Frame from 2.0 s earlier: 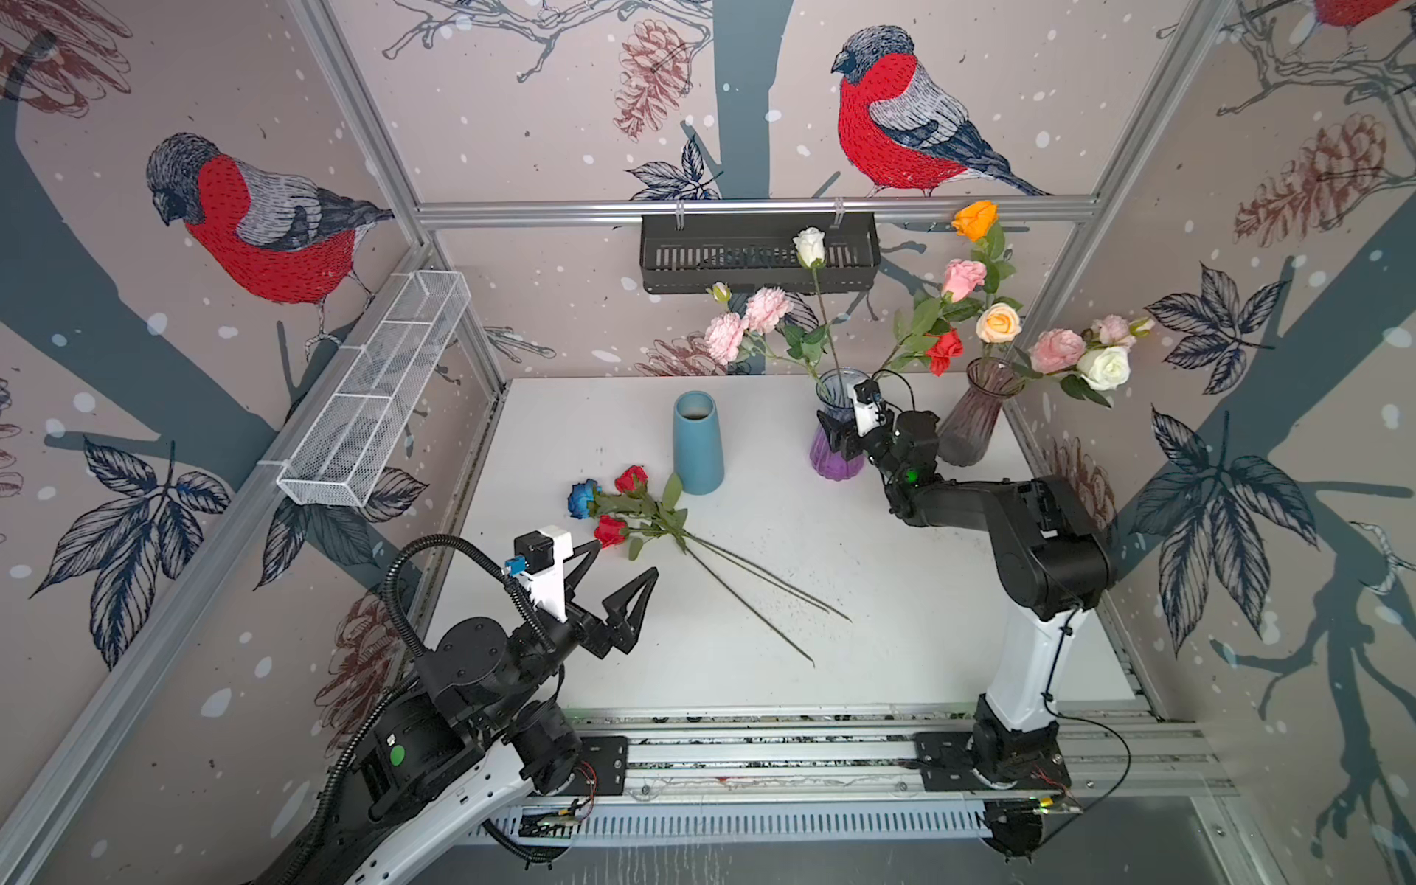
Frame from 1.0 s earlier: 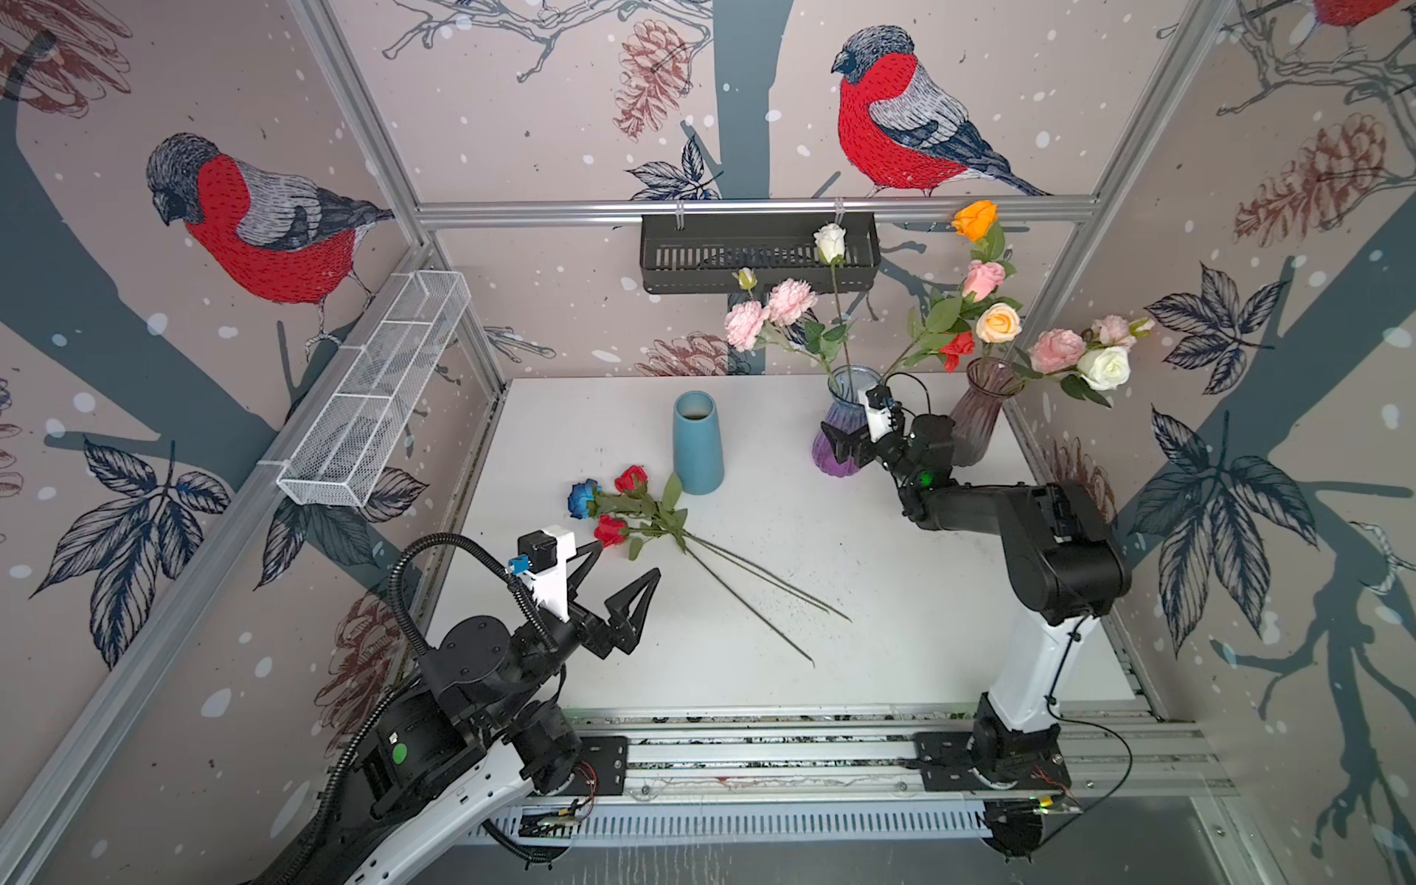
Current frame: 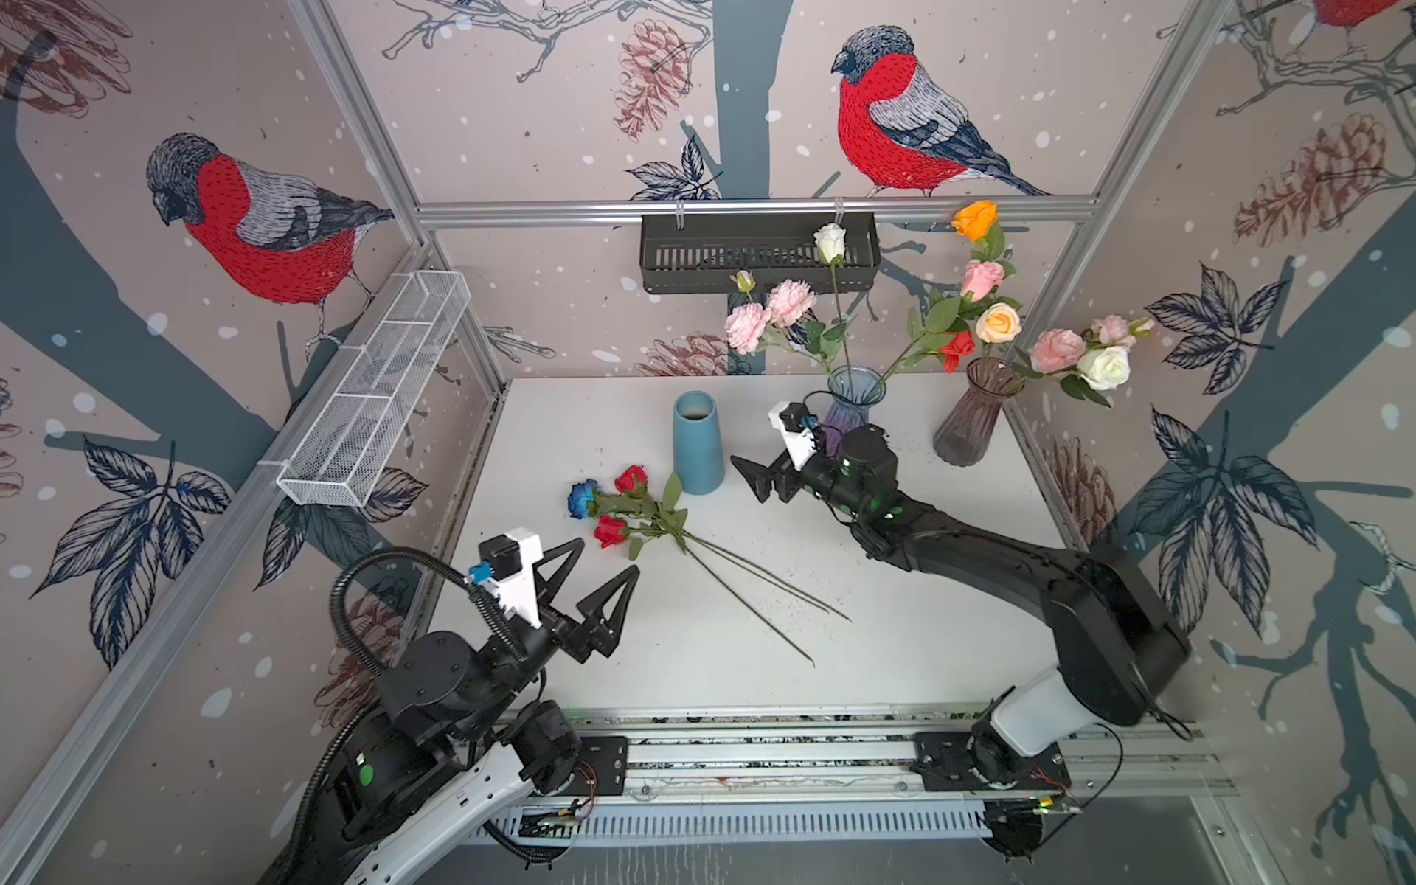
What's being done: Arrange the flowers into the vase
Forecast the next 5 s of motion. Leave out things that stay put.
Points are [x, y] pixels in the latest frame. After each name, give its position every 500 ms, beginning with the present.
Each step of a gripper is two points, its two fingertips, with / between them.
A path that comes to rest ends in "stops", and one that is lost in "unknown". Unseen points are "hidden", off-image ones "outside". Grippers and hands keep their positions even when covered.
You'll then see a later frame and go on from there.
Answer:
teal vase: [697, 442] [697, 441] [695, 436] [723, 467] [770, 517] [815, 564] [849, 553] [814, 575] [808, 585] [826, 580] [828, 580]
robot's left gripper: [585, 541]/[637, 567] [560, 556]/[610, 582] [558, 556]/[609, 581] [558, 556]/[609, 581] [561, 556]/[611, 582] [578, 553]/[630, 578] [579, 552]/[631, 577] [576, 553]/[627, 579] [580, 552]/[632, 577] [629, 536]/[684, 556] [674, 584]/[705, 588]
robot's right gripper: [733, 458]/[772, 420] [680, 434]/[713, 403] [669, 427]/[696, 400] [686, 448]/[713, 419] [747, 514]/[774, 477] [796, 574]/[824, 532] [841, 533]/[880, 506] [801, 563]/[833, 526] [794, 572]/[828, 536] [805, 576]/[843, 538] [836, 562]/[881, 523]

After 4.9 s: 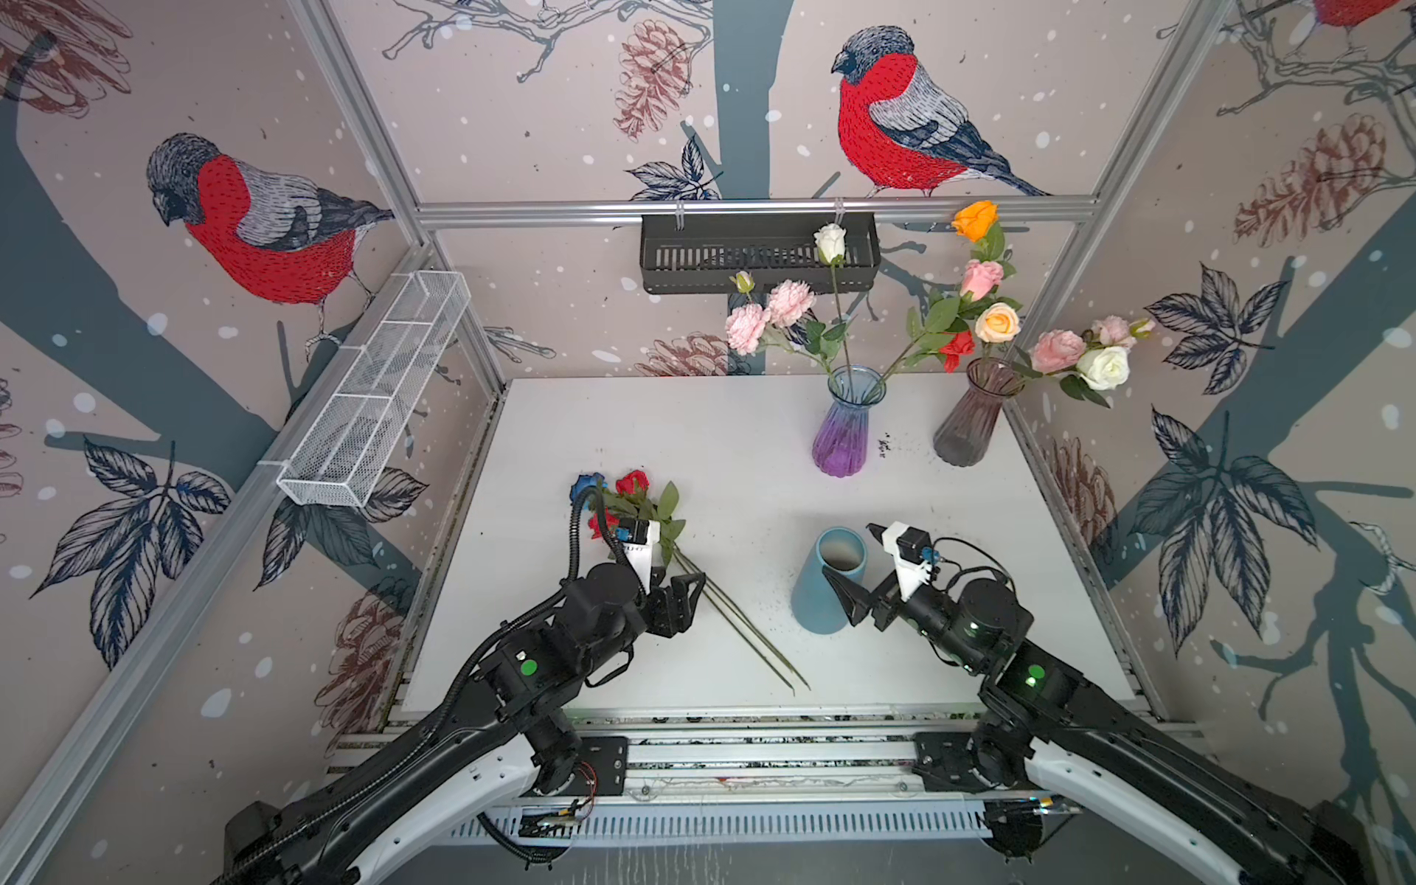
red rose: [677, 544] [677, 544] [677, 544] [677, 544] [688, 530] [665, 447] [679, 344] [795, 348] [841, 388] [852, 450] [863, 439]
robot's left gripper: [666, 571]/[704, 577] [679, 596]/[705, 592] [689, 580]/[705, 574] [691, 586]/[705, 580] [700, 577]/[702, 576] [696, 516]/[698, 516] [731, 436]/[732, 439] [821, 441]/[823, 444] [839, 484]/[841, 487] [819, 473]/[841, 505] [718, 486]/[746, 497]
robot's right gripper: [825, 567]/[869, 528] [875, 559]/[915, 540] [888, 556]/[927, 546] [889, 559]/[929, 549] [889, 561]/[929, 551] [890, 561]/[930, 552] [893, 562]/[935, 553] [897, 565]/[939, 556] stops

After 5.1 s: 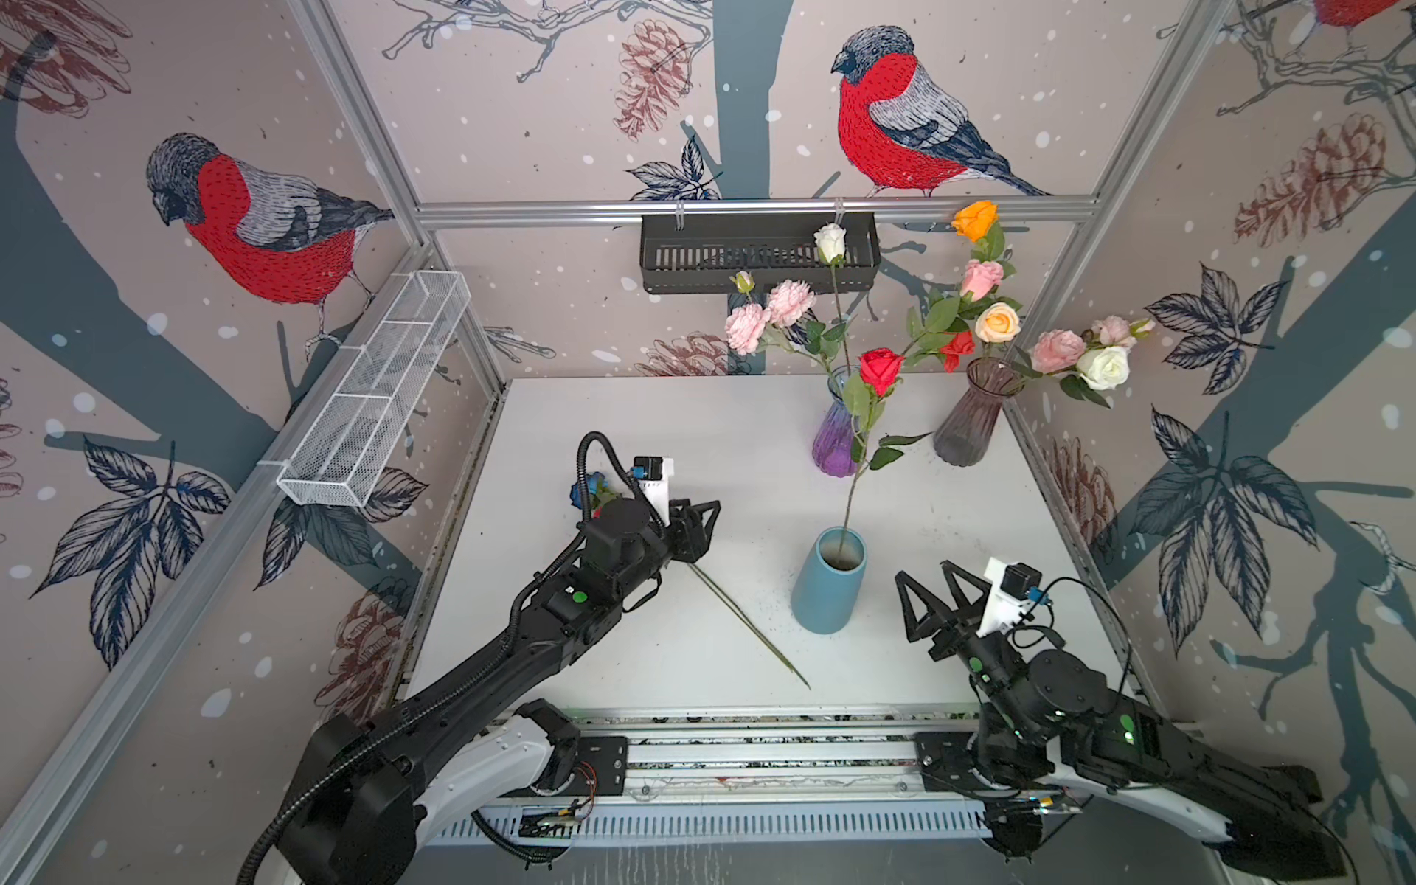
red rose: [670, 562] [670, 560] [670, 559] [670, 558] [666, 540] [653, 506] [648, 496] [654, 509] [660, 522] [672, 533] [675, 535]
blue rose: [662, 544] [662, 544] [662, 544] [662, 544] [655, 518] [640, 476] [631, 466] [639, 478] [647, 489] [661, 521] [664, 531]
robot's left gripper: [691, 503]/[719, 506] [682, 549]/[698, 539] [681, 566]/[696, 553] [684, 560]/[690, 553] [680, 534]/[682, 533] [671, 511]/[672, 510] [665, 495]/[667, 494] [664, 496]/[666, 496] [663, 496]/[669, 493] [660, 511]/[675, 505] [671, 559]/[685, 552]

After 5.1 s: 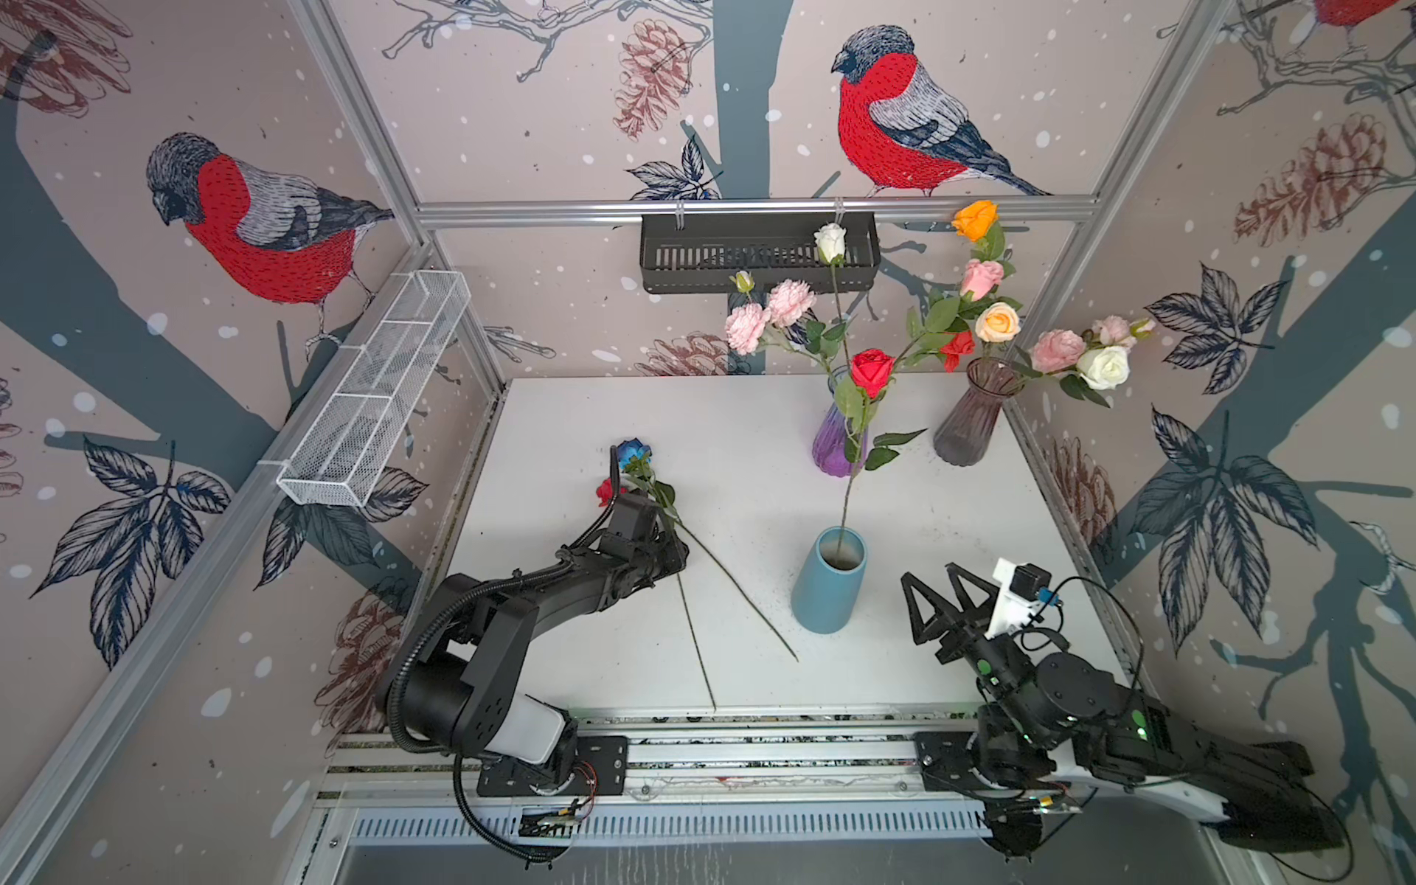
blue rose: [664, 531] [664, 531] [672, 420] [740, 289] [927, 372] [955, 385] [950, 408] [913, 423] stops
robot's left gripper: [674, 555]/[688, 549] [671, 545]/[673, 544] [681, 474]/[682, 473] [774, 403]/[775, 405] [887, 471]/[887, 474] [900, 486]/[901, 489] [892, 467]/[903, 493] [747, 445]/[784, 467] [669, 513]/[704, 507] [690, 546]/[714, 534] [706, 542]/[709, 541]

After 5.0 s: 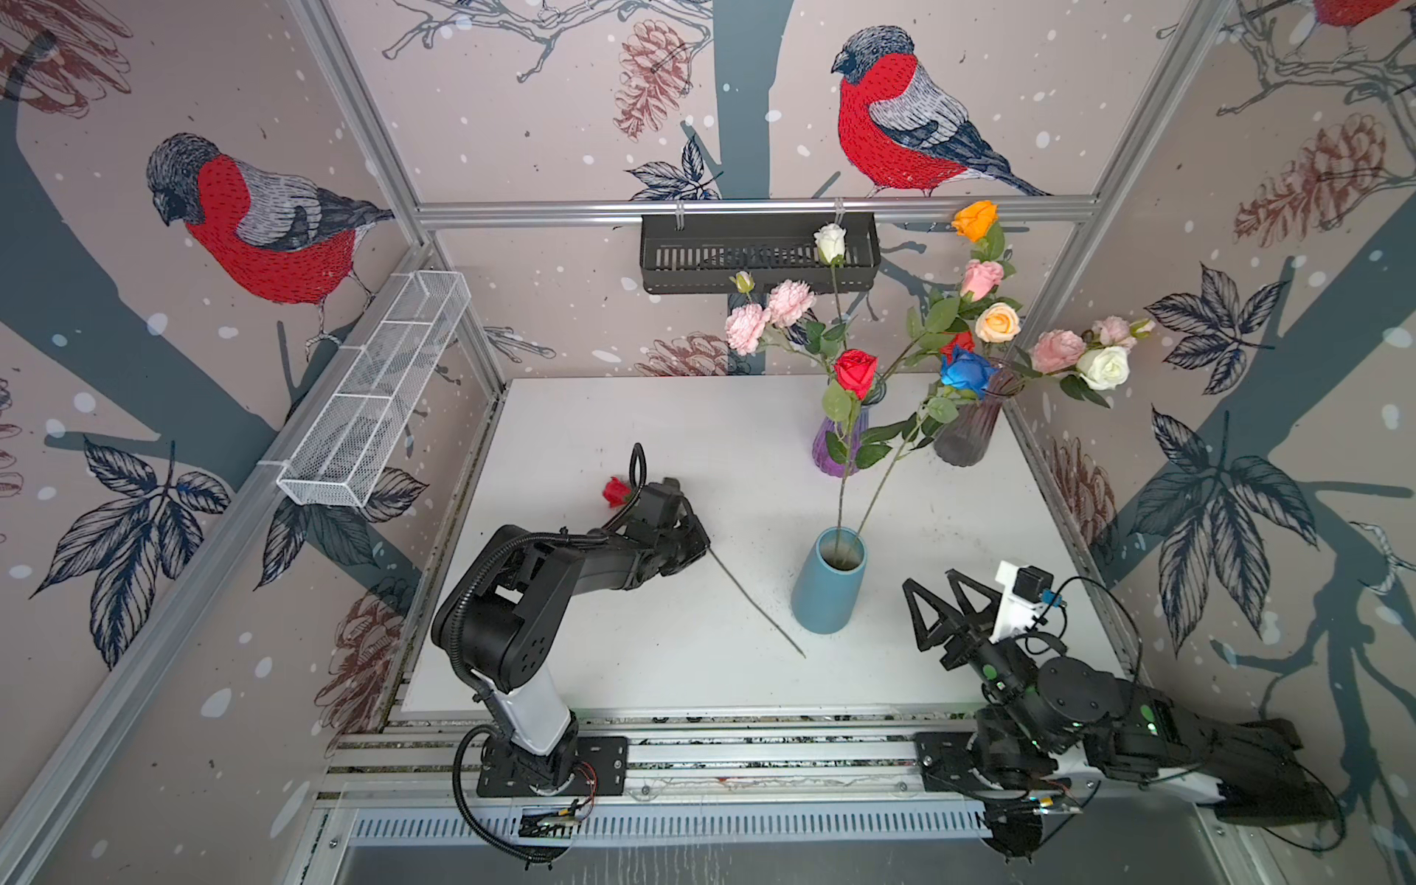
red rose: [682, 533] [675, 496] [657, 431] [723, 420] [765, 419] [783, 408] [809, 414] [839, 400] [864, 381] [856, 383] [847, 385]
robot's left gripper: [706, 542]/[709, 541] [696, 512]/[697, 511] [704, 479]/[705, 480] [776, 510]/[776, 513] [801, 519]/[801, 523] [819, 508]/[818, 512] [836, 522]/[835, 526] [823, 530]/[821, 564] [626, 513]/[676, 544] [571, 537]/[630, 536] [577, 536]/[633, 539]
robot's right gripper: [907, 582]/[948, 574] [912, 579]/[952, 570] [838, 613]/[865, 560] [788, 548]/[814, 508] [794, 536]/[809, 514] [824, 552]/[833, 525] [813, 530]/[819, 506] [830, 488]/[830, 485] [874, 445]/[876, 442] [850, 417]/[852, 415] [841, 456]/[844, 454]

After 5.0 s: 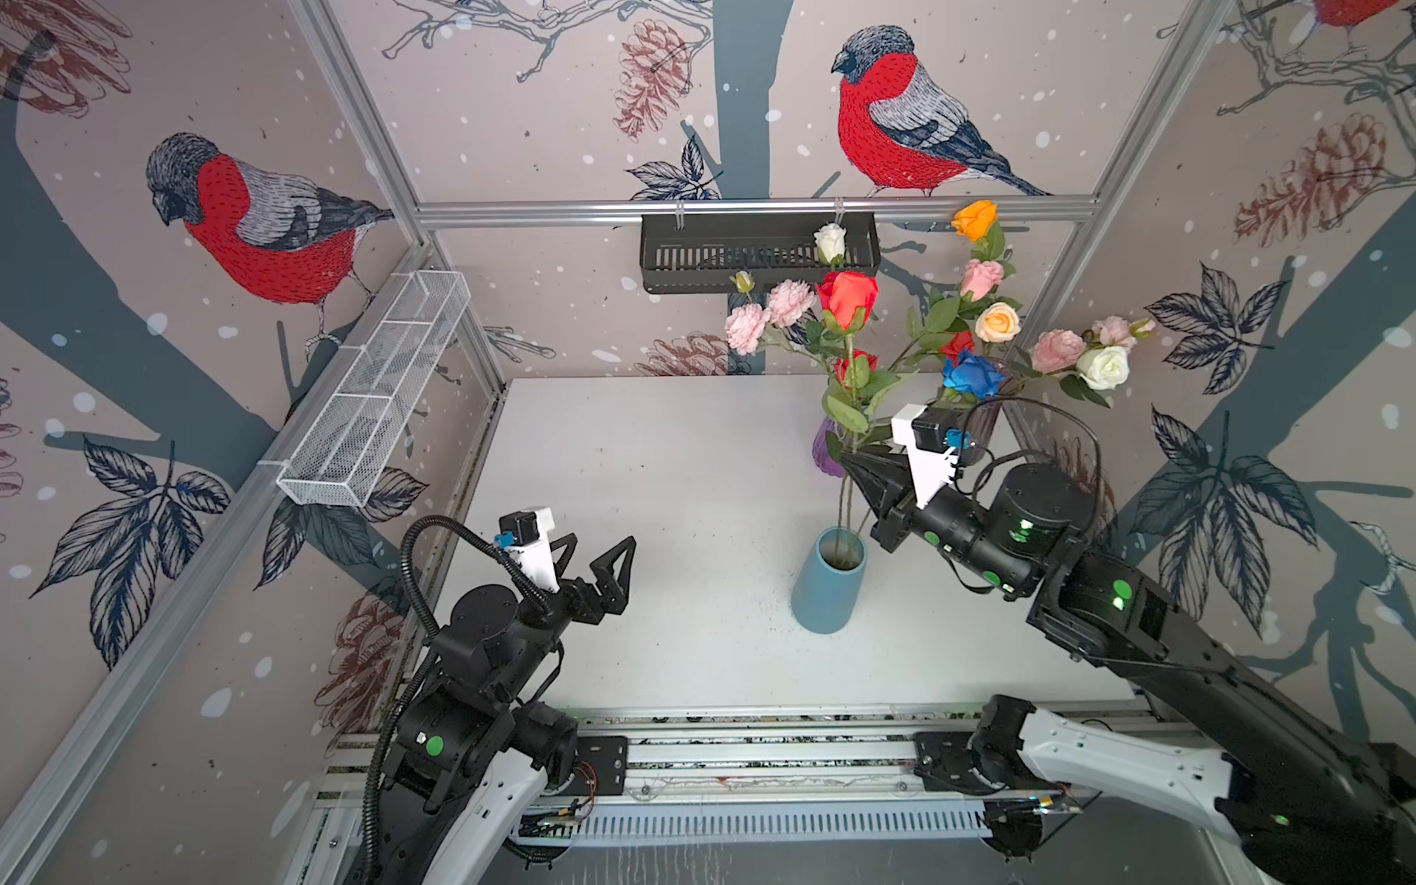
teal vase: [828, 580] [828, 580] [828, 580] [828, 580] [828, 580] [828, 580] [828, 581] [820, 582] [797, 574] [759, 553] [737, 527]
red rose: [847, 434] [849, 434] [854, 434] [854, 434] [854, 434] [854, 434] [853, 434] [832, 435] [764, 439] [644, 447] [730, 564]
red rose: [847, 385] [806, 438] [790, 449] [790, 447] [790, 445] [787, 446] [786, 447] [762, 451] [710, 457] [631, 465] [655, 493]
blue rose: [927, 429] [927, 429] [927, 429] [927, 429] [927, 429] [927, 429] [924, 429] [899, 426] [807, 425] [633, 431] [847, 409]
robot's right gripper: [841, 456]/[844, 454] [815, 498]/[844, 467] [868, 540]/[904, 498] [841, 603]/[877, 572] [822, 597]/[861, 561] [813, 580]/[854, 541] [813, 572]/[848, 539] [811, 577]/[842, 542] [771, 569]/[797, 527] [730, 544]/[752, 502] [713, 520]/[735, 477]

